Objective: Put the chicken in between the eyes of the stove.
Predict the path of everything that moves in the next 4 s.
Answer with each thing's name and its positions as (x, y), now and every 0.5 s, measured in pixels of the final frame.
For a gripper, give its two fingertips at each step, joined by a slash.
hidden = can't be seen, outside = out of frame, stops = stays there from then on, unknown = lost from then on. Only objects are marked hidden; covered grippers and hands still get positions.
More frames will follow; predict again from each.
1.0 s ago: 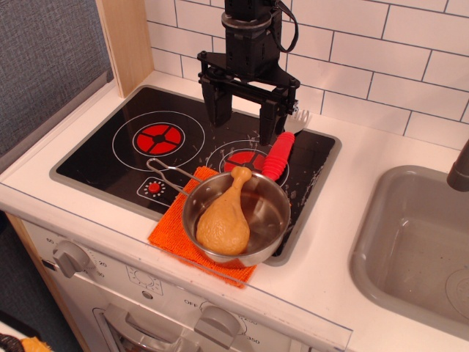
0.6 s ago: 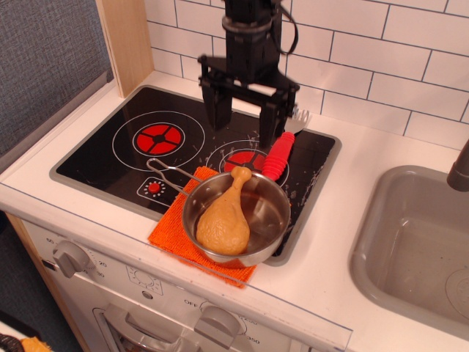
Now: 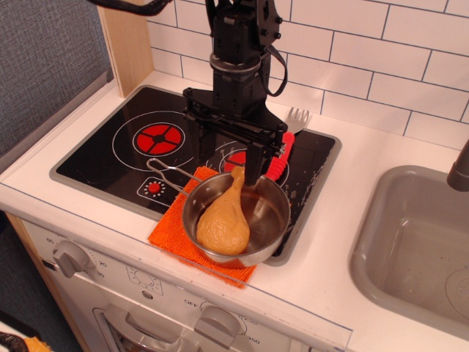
toy chicken drumstick: (225, 218) (224, 217) (220, 215) (217, 214) (222, 186) (226, 124) (224, 125) (219, 130) (214, 135)
small steel pot with wire handle: (234, 216) (234, 217) (235, 221) (236, 226) (235, 232) stops
black robot gripper: (202, 164)/(251, 185) (204, 184)/(250, 206) (211, 190)/(245, 208) (219, 195)/(242, 209) (224, 165)/(246, 177) (224, 106)/(246, 115) (219, 105)/(245, 113) (212, 98)/(249, 108) (204, 92)/(254, 103)

